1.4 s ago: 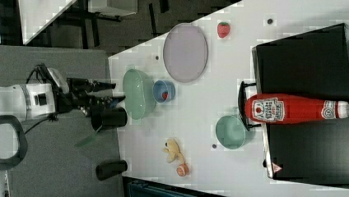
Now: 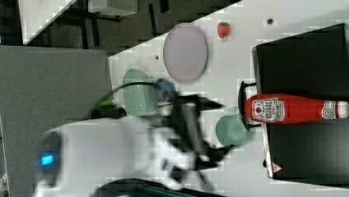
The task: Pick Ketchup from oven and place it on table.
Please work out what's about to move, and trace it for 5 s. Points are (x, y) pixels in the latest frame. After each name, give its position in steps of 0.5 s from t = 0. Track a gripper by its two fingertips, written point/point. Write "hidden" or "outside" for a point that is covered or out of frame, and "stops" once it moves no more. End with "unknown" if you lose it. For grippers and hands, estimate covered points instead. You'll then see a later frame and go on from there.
red ketchup bottle: (293, 109) (293, 109) (295, 110) (280, 107) (223, 93) (166, 79) (138, 80) (156, 99) (189, 103) (210, 104) (217, 105)
robot gripper: (224, 106)/(234, 146) (264, 90)/(273, 132) (270, 93)/(275, 129) (258, 93)/(262, 123) (202, 84)/(211, 112) (145, 75)/(159, 102) (119, 79)/(135, 101) (143, 101)/(154, 114) (177, 104)/(186, 116) (199, 107)/(207, 121) (199, 108)/(206, 126)

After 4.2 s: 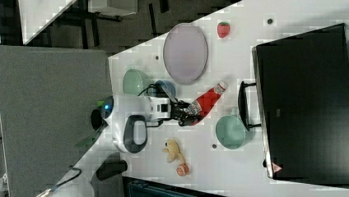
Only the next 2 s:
red ketchup bottle: (204, 104) (215, 104) stops
robot gripper: (193, 106)/(201, 118) (205, 109)/(212, 125) (180, 104)/(188, 124) (142, 98)/(150, 121) (103, 91)/(112, 118)

